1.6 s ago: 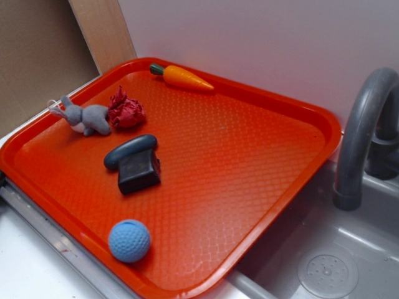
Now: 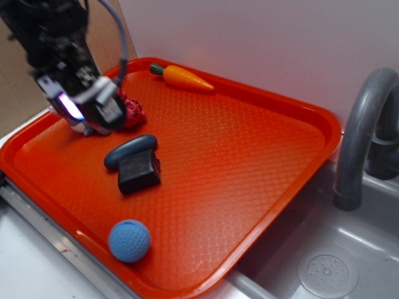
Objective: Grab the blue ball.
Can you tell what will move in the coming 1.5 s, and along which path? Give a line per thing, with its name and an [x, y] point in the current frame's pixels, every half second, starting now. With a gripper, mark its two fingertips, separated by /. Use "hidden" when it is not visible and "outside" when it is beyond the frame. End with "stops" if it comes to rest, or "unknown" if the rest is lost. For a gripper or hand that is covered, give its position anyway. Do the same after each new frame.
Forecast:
blue dimpled ball: [130, 241] [130, 241] [132, 244] [138, 249]
robot's right gripper: [89, 117]/[116, 122] [119, 191]/[148, 208] [133, 232]/[159, 256] [152, 252]/[171, 277]

